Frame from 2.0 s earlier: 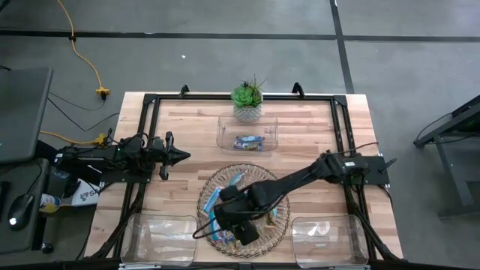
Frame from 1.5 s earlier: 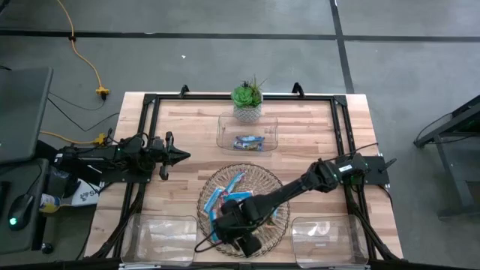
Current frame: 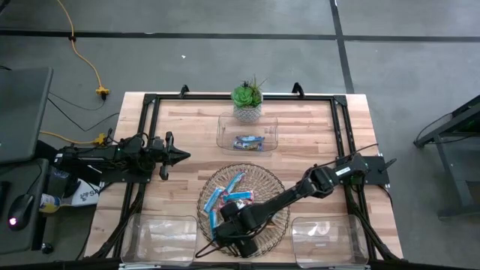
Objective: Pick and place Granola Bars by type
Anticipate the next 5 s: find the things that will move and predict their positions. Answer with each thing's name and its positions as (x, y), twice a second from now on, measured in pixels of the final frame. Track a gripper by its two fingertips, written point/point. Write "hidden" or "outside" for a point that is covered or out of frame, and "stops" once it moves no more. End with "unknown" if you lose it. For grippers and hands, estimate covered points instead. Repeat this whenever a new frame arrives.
blue and silver granola bar: hidden hidden hidden hidden hidden hidden hidden hidden (226, 242) (231, 251) (233, 256)
right gripper: (227, 230)/(237, 240) (227, 231)/(236, 239) (228, 232)/(235, 239) (228, 232)/(234, 238) (228, 232)/(234, 237) (228, 233)/(233, 237) (228, 233)/(233, 237) (226, 234)/(232, 237) (225, 235)/(231, 236) (226, 239)/(232, 239) (228, 243)/(234, 243)

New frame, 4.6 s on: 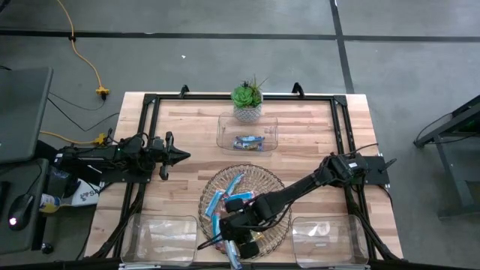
right gripper: (227, 240)/(233, 240) (228, 244)/(234, 244) (229, 248)/(235, 248) (230, 249)/(236, 250) stops

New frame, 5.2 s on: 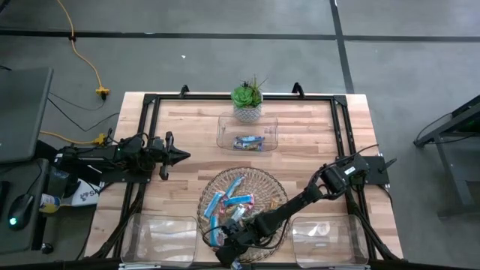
blue and silver granola bar: (235, 259) (235, 259) (235, 255) (232, 241) (227, 220) (233, 192) (241, 162) (246, 144) hidden hidden hidden
right gripper: (230, 252)/(236, 252) (231, 251)/(237, 251) (230, 246)/(236, 247) (229, 232)/(235, 234) (227, 213)/(232, 216) (232, 187)/(236, 191) (239, 159)/(242, 164) (243, 140)/(244, 145) (243, 136)/(244, 142) (245, 139)/(246, 145) (245, 138)/(247, 147)

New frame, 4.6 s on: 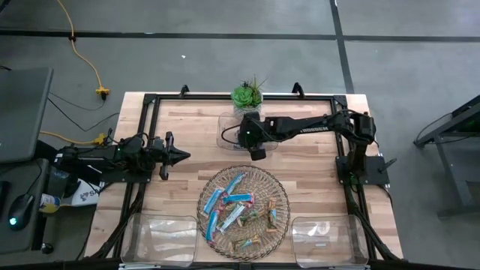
right gripper: (245, 140)/(246, 146) (245, 137)/(247, 148) (245, 140)/(246, 151) (244, 143)/(245, 154) (245, 149)/(246, 159) (253, 169)/(257, 176) (261, 188)/(267, 193) (267, 204)/(276, 206) stops

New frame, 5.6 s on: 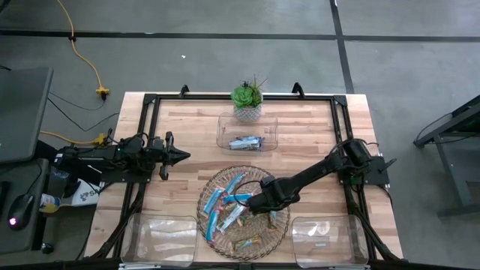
brown granola bar: (272, 214) (273, 214) (273, 213) (274, 213) (274, 211) (270, 204) (285, 207) (320, 230) (345, 246) hidden hidden
right gripper: (265, 209)/(279, 208) (267, 209)/(278, 208) (268, 209)/(277, 208) (270, 209)/(276, 208) (270, 208)/(276, 206) (266, 201)/(272, 199) (281, 204)/(287, 202) (314, 226)/(320, 224) (339, 244)/(344, 240) (330, 246)/(332, 240) (316, 243)/(318, 237)

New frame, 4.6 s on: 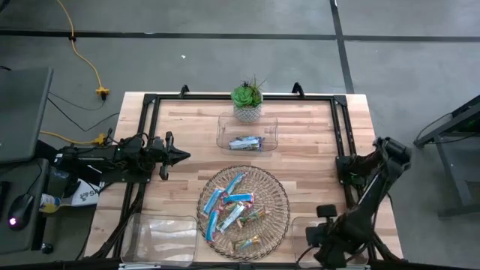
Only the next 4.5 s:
right gripper: (326, 246)/(329, 240) (313, 242)/(315, 236) (311, 243)/(312, 233) (311, 244)/(313, 233) (300, 236)/(304, 228) (274, 222)/(280, 226) (256, 212)/(263, 222) stops

